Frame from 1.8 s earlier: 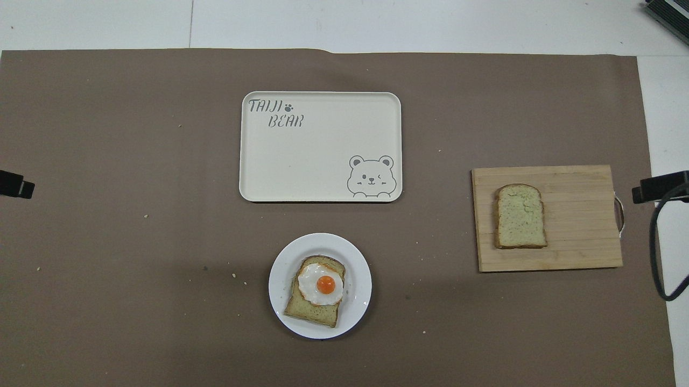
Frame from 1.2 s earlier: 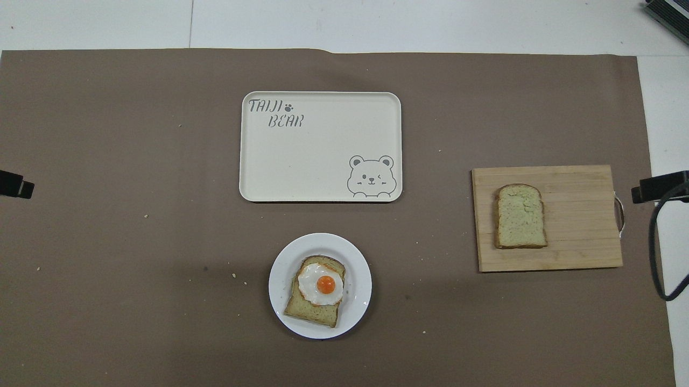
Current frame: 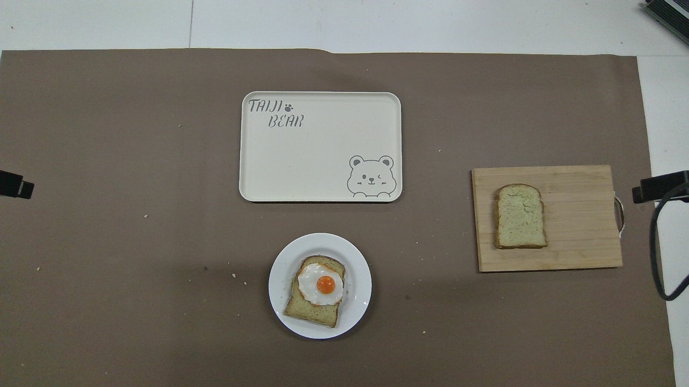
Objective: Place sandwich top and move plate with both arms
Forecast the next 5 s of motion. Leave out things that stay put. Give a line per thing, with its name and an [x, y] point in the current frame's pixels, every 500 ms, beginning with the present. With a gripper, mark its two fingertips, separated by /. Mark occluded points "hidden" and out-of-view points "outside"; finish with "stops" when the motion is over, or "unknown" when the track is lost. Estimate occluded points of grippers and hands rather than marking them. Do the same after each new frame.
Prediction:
robot's right gripper: outside/[640, 195] outside/[639, 193] outside/[640, 191] outside/[635, 192] outside/[627, 185] [622, 179]/[571, 179] [599, 176]/[556, 172] [586, 188]/[546, 184] [575, 198]/[539, 195] [562, 204]/[528, 204] [561, 211]/[528, 212]

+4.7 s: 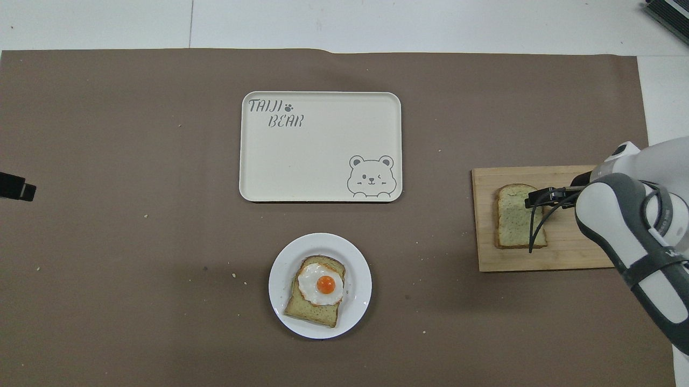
plain bread slice: [520, 216] [520, 216] [521, 215] [521, 214] [520, 210] [521, 218] [473, 231] [439, 235] [381, 247] [331, 264] [315, 274]
robot's right gripper: [563, 207]/[529, 207] [558, 212]/[526, 212] [541, 213]/[530, 213] [538, 213]/[533, 213] [540, 205]/[537, 205] [542, 214]/[539, 215] [496, 224]/[493, 225] [430, 231]/[427, 231] [373, 242]/[370, 243] [352, 263]/[348, 264] [333, 271]/[330, 272]

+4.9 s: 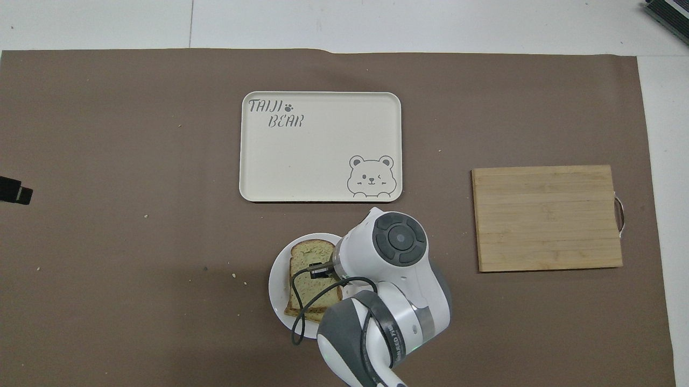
robot's left gripper: [17, 197]/outside [23, 198]/outside [38, 206]/outside [41, 207]/outside [65, 206]/[11, 198] [119, 215]/[74, 208] [168, 219]/[131, 216] [207, 239]/[181, 233] [228, 258]/[212, 250] [242, 261]/[231, 255] [267, 266]/[258, 260]
robot's right gripper: [336, 271]/[332, 272] [334, 272]/[331, 273] [335, 272]/[331, 273] [349, 268]/[318, 272] [368, 250]/[328, 253] [413, 233]/[370, 237] [464, 217]/[417, 218] [537, 209]/[487, 209] [606, 195]/[553, 190] [639, 192]/[577, 189] [641, 191]/[580, 191]

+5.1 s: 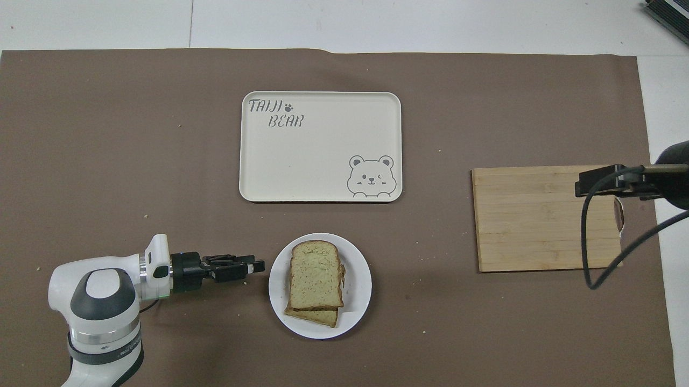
plain bread slice: [315, 275] [315, 275] [315, 275] [319, 277] [325, 279] [325, 268] [307, 215] [288, 174] [295, 151] [320, 144] [323, 144]
round white plate: [320, 286] [320, 286] [320, 286] [324, 287] [330, 290] [329, 278] [311, 226] [294, 185] [301, 162] [323, 155] [327, 155]
bread slice with fried egg: [317, 291] [317, 291] [317, 291] [321, 293] [327, 296] [325, 285] [308, 232] [290, 191] [296, 168] [319, 161] [323, 161]
robot's left gripper: [269, 268]/[260, 263] [275, 273]/[268, 269] [280, 276]/[276, 274] [282, 278]/[282, 277] [288, 280]/[288, 280] [281, 259]/[280, 259] [265, 219]/[265, 219] [249, 167]/[248, 167] [272, 153]/[271, 153] [285, 146]/[285, 146] [284, 147]/[283, 147]
robot's right gripper: [642, 190]/[581, 191] [642, 188]/[582, 193] [671, 192]/[608, 199] stops

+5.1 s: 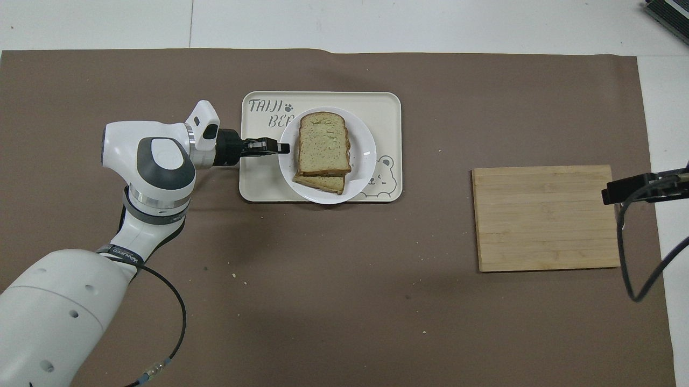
robot's left gripper: [283, 146]/[281, 147] [269, 137]/[259, 139] [237, 131]/[211, 129] [143, 138]/[99, 125] outside outside outside outside outside stops

